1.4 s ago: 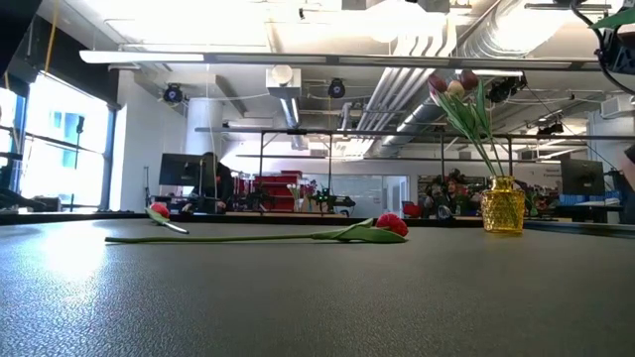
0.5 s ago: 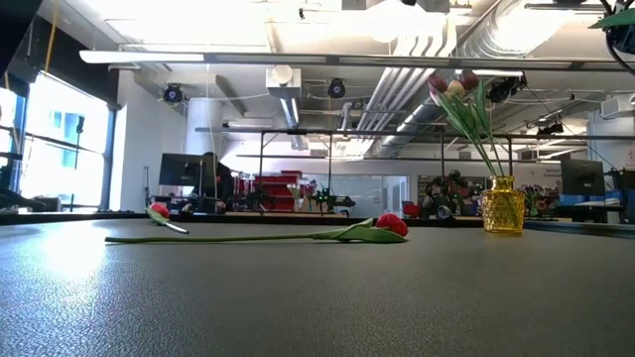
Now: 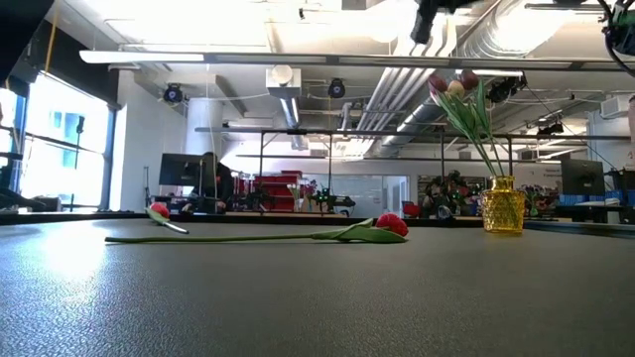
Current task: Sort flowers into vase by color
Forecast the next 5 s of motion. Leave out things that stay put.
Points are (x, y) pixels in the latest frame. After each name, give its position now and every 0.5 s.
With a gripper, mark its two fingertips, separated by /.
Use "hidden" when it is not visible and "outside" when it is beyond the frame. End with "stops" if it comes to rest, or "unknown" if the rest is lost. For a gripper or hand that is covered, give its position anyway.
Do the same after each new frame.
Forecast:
left gripper: outside outside outside (597, 12)/(604, 7) (600, 51)/(615, 27) (610, 11)/(614, 2) (600, 26)/(606, 16) (499, 126)/(531, 106) (359, 226)/(368, 220) (340, 234)/(344, 229) (326, 228)/(330, 224)

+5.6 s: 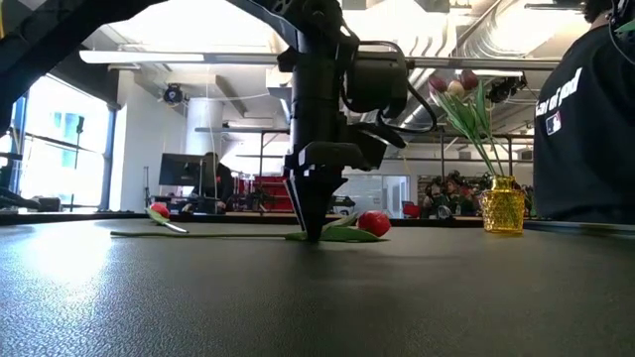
red tulip with green stem: (281, 233) (327, 155) (372, 77) (404, 17) (416, 13) (415, 16) hidden hidden hidden hidden hidden
left gripper: (313, 242)/(316, 238) (359, 158)/(362, 154) (405, 75)/(409, 71) outside outside outside outside outside outside outside (388, 36)/(401, 14)

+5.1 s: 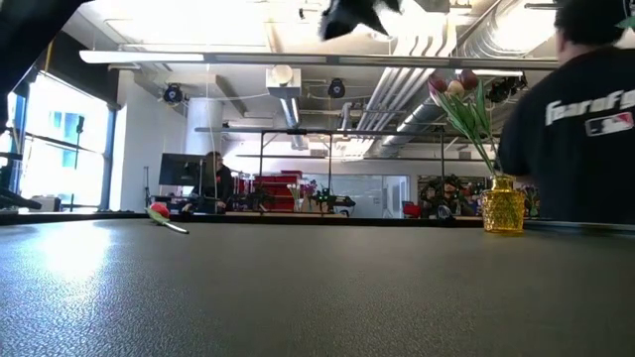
left gripper: (388, 36)/(401, 14) (334, 66)/(342, 54) outside (233, 57)/(239, 48) (205, 105)/(217, 98) (157, 186)/(181, 182) (154, 218)/(178, 214) (165, 226)/(176, 224) outside outside outside

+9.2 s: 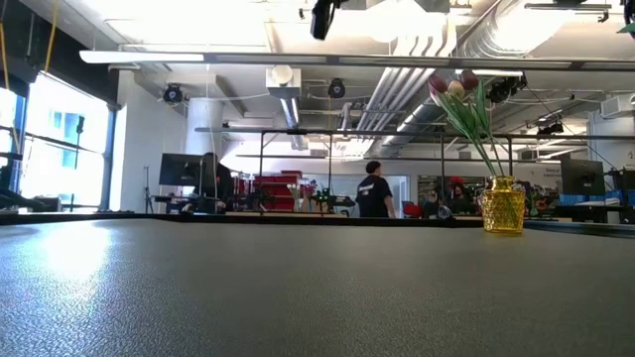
left gripper: outside outside outside (331, 9)/(331, 4) (308, 6)/(308, 2) (285, 4)/(285, 1) (268, 24)/(267, 20) (245, 38)/(244, 33) (215, 36)/(214, 32) (192, 45)/(191, 41) (175, 62)/(174, 58)
right gripper: outside outside outside outside outside outside outside (462, 6)/(462, 1) (475, 18)/(475, 13) (486, 38)/(487, 32) (491, 56)/(492, 50)

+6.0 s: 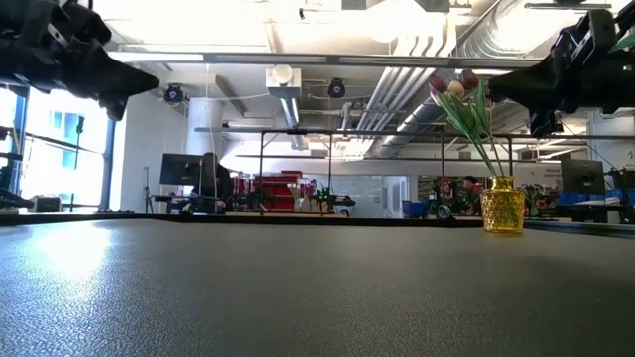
right gripper: (488, 86)/(489, 81) (489, 92)/(490, 85) (490, 97)/(491, 89) stops

